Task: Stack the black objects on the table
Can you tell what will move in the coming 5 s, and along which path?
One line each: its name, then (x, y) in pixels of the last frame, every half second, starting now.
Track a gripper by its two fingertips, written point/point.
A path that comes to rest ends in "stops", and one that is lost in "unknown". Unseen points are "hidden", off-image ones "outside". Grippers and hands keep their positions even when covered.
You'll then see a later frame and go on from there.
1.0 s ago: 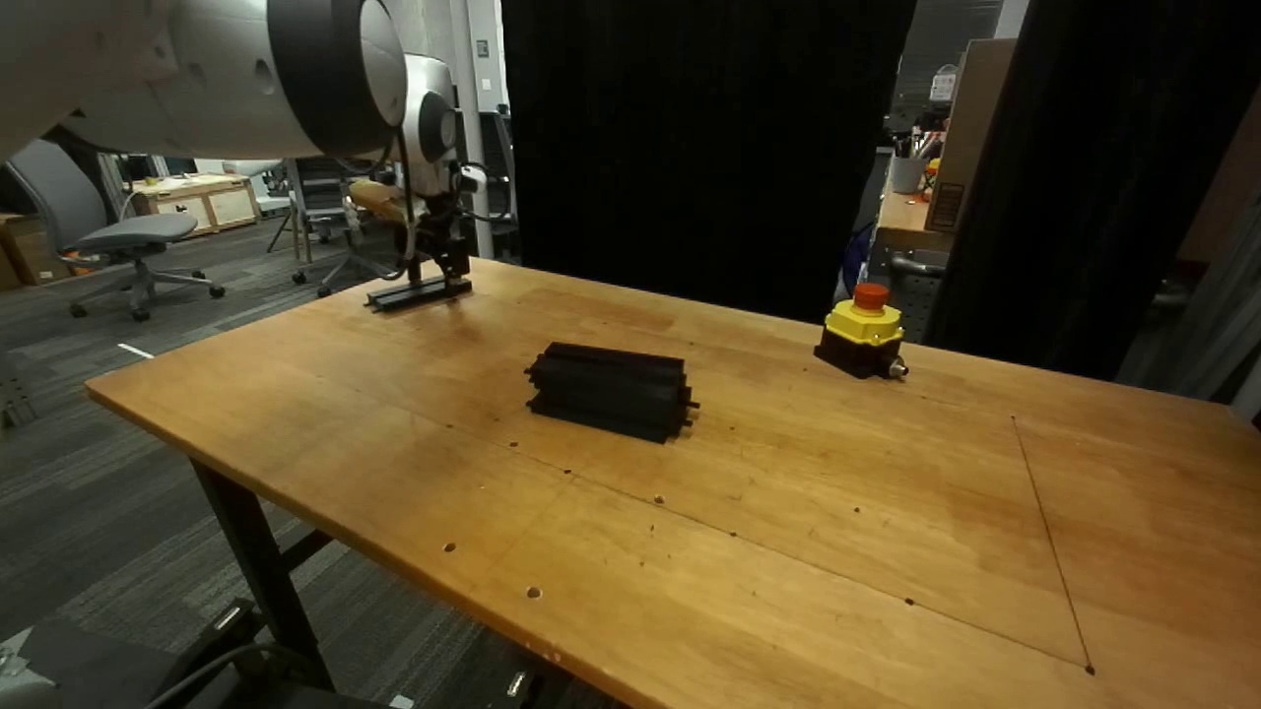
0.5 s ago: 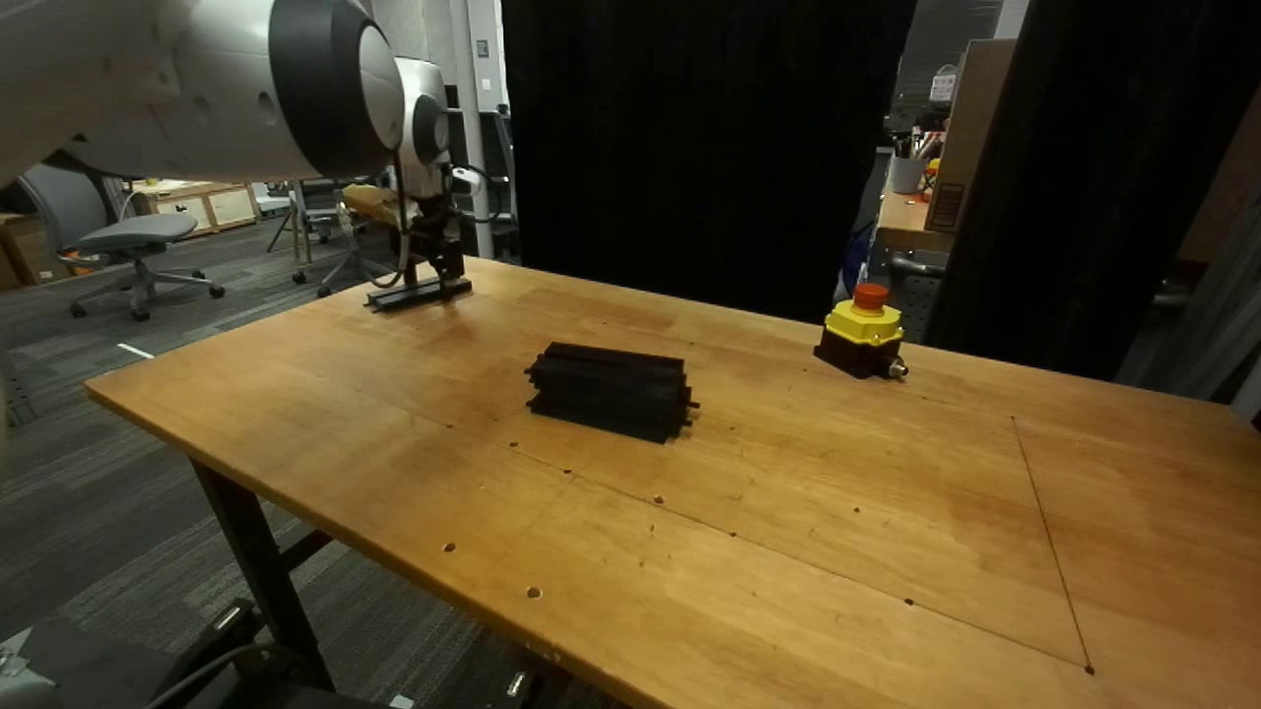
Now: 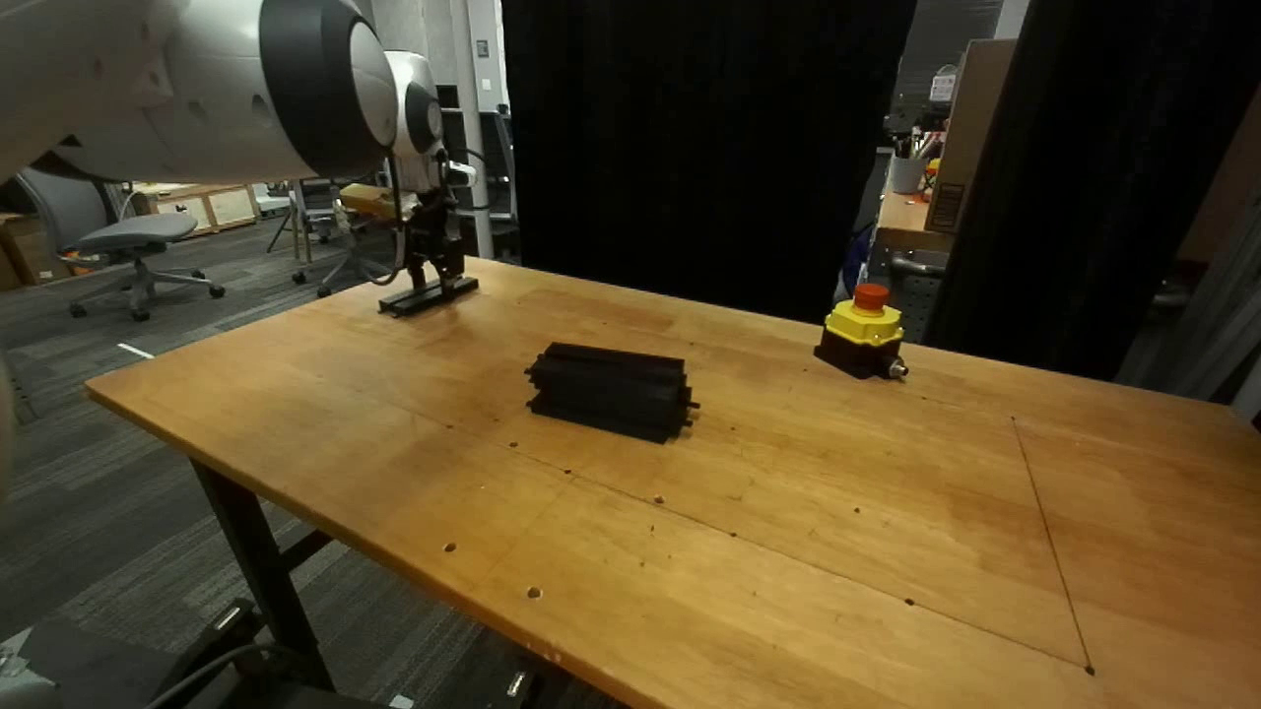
flat black rail: (429, 295) (452, 294) (484, 263) (517, 231) (536, 213) (543, 211) (545, 227) (547, 259) (542, 289) (552, 300) (574, 313)
gripper: (451, 297)/(425, 290) (474, 294)/(447, 290) (510, 265)/(484, 261) (548, 227)/(524, 222) (559, 216)/(543, 207) (549, 221)/(543, 209) (547, 236)/(550, 221) (555, 269)/(563, 250) (542, 312)/(557, 288) (548, 316)/(567, 290) (572, 329)/(593, 303)

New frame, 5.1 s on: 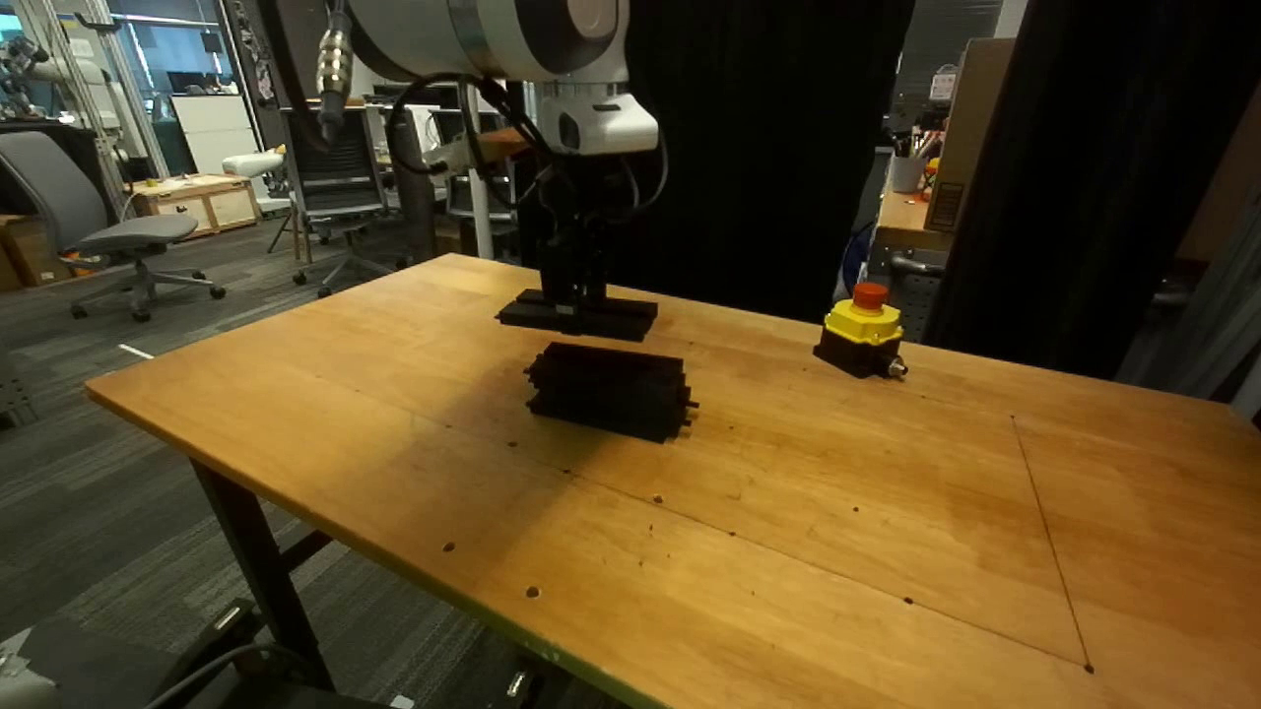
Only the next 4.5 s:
flat black rail: (577, 315) (594, 336) (603, 349) stops
gripper: (575, 332)/(596, 306) (591, 353)/(611, 327) (601, 366)/(620, 340) (608, 369)/(626, 343) (609, 370)/(627, 344) (608, 370)/(626, 343) (604, 368)/(626, 332) (607, 318)/(603, 287) (558, 213)/(517, 201) (552, 135)/(448, 150)

